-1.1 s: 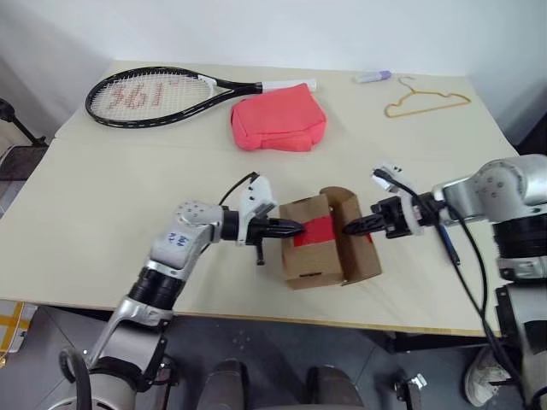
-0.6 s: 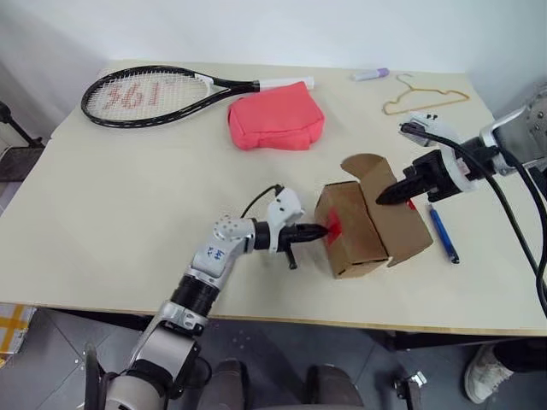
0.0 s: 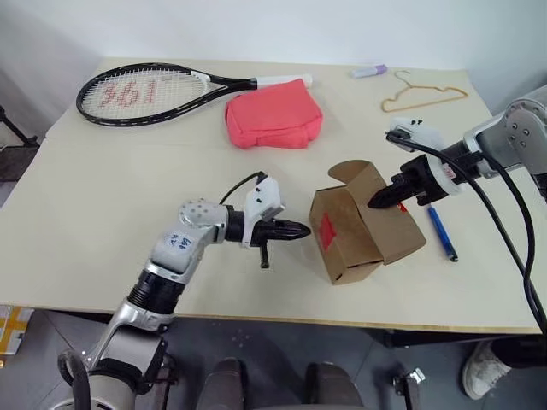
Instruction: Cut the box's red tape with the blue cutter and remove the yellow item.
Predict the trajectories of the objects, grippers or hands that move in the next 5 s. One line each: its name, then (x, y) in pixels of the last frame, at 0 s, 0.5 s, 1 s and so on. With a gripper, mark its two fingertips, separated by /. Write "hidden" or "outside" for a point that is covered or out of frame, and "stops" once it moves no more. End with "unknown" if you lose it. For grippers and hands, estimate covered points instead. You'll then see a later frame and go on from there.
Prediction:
brown cardboard box with red tape: (362, 224) (359, 229) (355, 236) (351, 243) (357, 243) (357, 243) (357, 243) (363, 242) (370, 238) (374, 237) (381, 239)
yellow and white plush ball: hidden hidden hidden (320, 253) (320, 253) (320, 253) (320, 253) (336, 240) (288, 201) (170, 186) (161, 209)
left gripper: (311, 231)/(309, 229) (311, 230)/(309, 226) (300, 237)/(299, 234) (290, 244)/(288, 241) (221, 245)/(207, 223) (224, 258)/(212, 229) (313, 251)/(311, 222) (340, 240)/(338, 226) (286, 196)/(283, 188) (174, 187)/(158, 177) (174, 213)/(145, 193)
right gripper: (368, 205)/(371, 206) (370, 211)/(374, 213) (374, 220)/(378, 221) (378, 229)/(381, 230) (426, 250)/(440, 216) (446, 299)/(461, 247) (442, 307)/(466, 255) (428, 296)/(459, 247) (384, 271)/(409, 223) (331, 255)/(345, 206) (332, 255)/(343, 206)

